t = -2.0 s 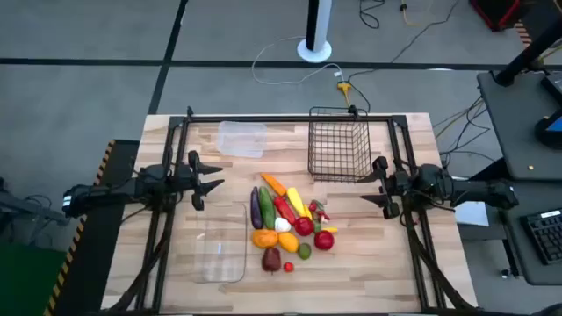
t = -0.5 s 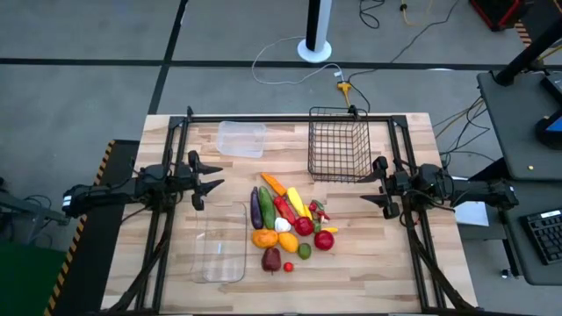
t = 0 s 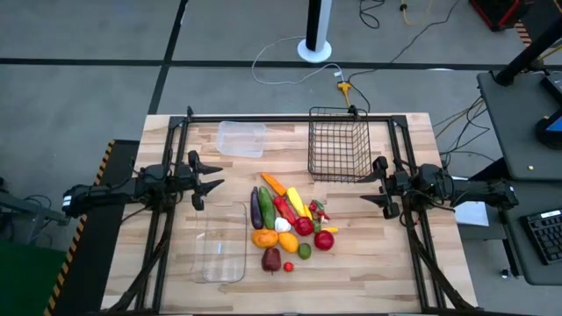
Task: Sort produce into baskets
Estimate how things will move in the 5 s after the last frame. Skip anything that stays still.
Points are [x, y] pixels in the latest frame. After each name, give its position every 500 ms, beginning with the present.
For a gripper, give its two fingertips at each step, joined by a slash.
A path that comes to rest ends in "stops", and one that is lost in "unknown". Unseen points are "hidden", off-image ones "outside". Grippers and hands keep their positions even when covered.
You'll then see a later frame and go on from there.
robot's left gripper: [223, 171]/[224, 180] [223, 171]/[224, 180] [221, 164]/[223, 169] [218, 159]/[220, 162] [222, 160]/[221, 165] [240, 166]/[243, 173] [258, 180]/[263, 187] [269, 185]/[272, 194] [274, 188]/[273, 198] [278, 193]/[277, 203] [280, 199]/[279, 209]
robot's right gripper: [358, 197]/[355, 185] [358, 197]/[355, 185] [358, 196]/[355, 183] [358, 188]/[355, 178] [362, 187]/[357, 178] [357, 173]/[358, 165] [350, 172]/[353, 163] stops

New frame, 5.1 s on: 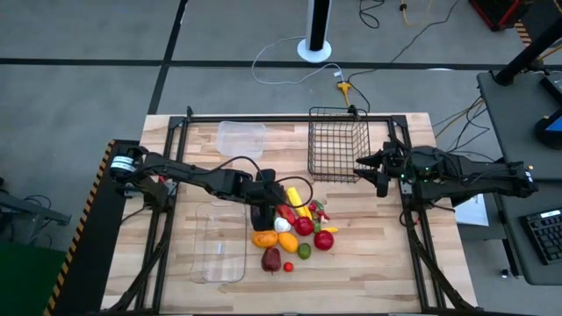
robot's left gripper: [280, 198]/[280, 208] [280, 182]/[281, 192] [278, 177]/[278, 186] [280, 178]/[279, 188] [278, 181]/[276, 190] [277, 180]/[273, 191] stops

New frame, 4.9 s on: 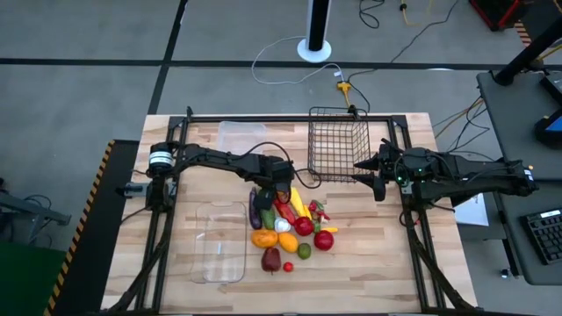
orange carrot: [276, 187] [277, 185] hidden hidden [322, 155] [327, 154] [328, 154] [328, 155] [332, 157] [336, 159] [341, 162]
robot's left gripper: [275, 182]/[272, 192] [275, 183]/[274, 189] [275, 182]/[274, 186] [290, 169]/[289, 174] [332, 149]/[333, 155] [333, 150]/[335, 156] [331, 149]/[333, 154] [329, 150]/[331, 155] [328, 152]/[331, 158] [327, 150]/[332, 160] [317, 166]/[320, 178]
robot's right gripper: [349, 177]/[352, 168] [349, 177]/[352, 168] [349, 177]/[352, 168] [350, 175]/[351, 166] [354, 174]/[354, 164] [358, 176]/[357, 164] stops

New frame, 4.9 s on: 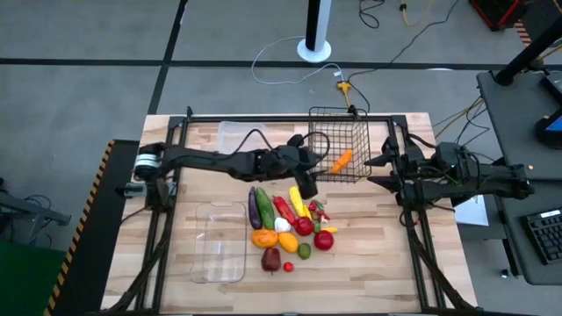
robot's left gripper: [322, 160]/[325, 171] [291, 198]/[292, 211] [263, 213]/[265, 226] [255, 212]/[256, 223] [250, 197]/[252, 208] [250, 193]/[254, 202] [254, 197]/[257, 207] [260, 205]/[263, 215] [263, 216]/[265, 228] stops
robot's right gripper: [360, 179]/[357, 166] [348, 181]/[346, 169] [337, 191]/[336, 179] [329, 196]/[331, 185] [330, 218]/[331, 205] [323, 244]/[320, 231] [313, 253]/[310, 240] [312, 263]/[306, 243] [312, 275]/[308, 256] [309, 270]/[306, 252] [307, 265]/[304, 248]

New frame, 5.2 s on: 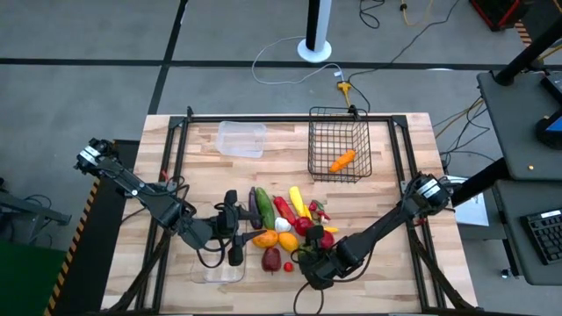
green lime: [304, 251] [304, 251] [304, 249] [304, 245] [298, 220] [290, 191] [289, 162] [286, 139] [268, 137] [250, 135] [251, 131]
robot's left gripper: [265, 219]/[266, 230] [265, 219]/[266, 230] [265, 219]/[266, 230] [263, 218]/[265, 229] [242, 198]/[246, 208] [224, 183]/[228, 193] [229, 196]/[231, 206] [233, 190]/[236, 199] [227, 184]/[230, 193] [222, 180]/[225, 189] [216, 175]/[219, 185]
robot's right gripper: [306, 264]/[303, 247] [306, 262]/[303, 246] [305, 262]/[303, 250] [304, 255]/[302, 240] [301, 239]/[301, 224] [288, 198]/[290, 185] [285, 159]/[288, 147] [284, 144]/[289, 134] [264, 141]/[268, 131] [248, 139]/[252, 129] [249, 134]/[254, 125]

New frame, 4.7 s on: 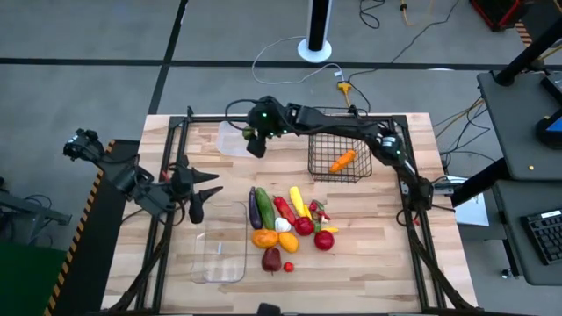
green lime: [249, 133] [253, 130] [255, 134] [256, 135] [256, 135] [256, 135] [254, 135] [256, 131] [263, 127] [264, 152] [264, 176]
robot's right gripper: [247, 137]/[250, 127] [250, 134]/[254, 126] [253, 139]/[257, 131] [252, 140]/[257, 132] [252, 140]/[257, 132] [252, 140]/[256, 131] [252, 140]/[256, 131] [253, 133]/[255, 123] [263, 129]/[264, 118] [263, 132]/[264, 121] [265, 188]/[262, 176]

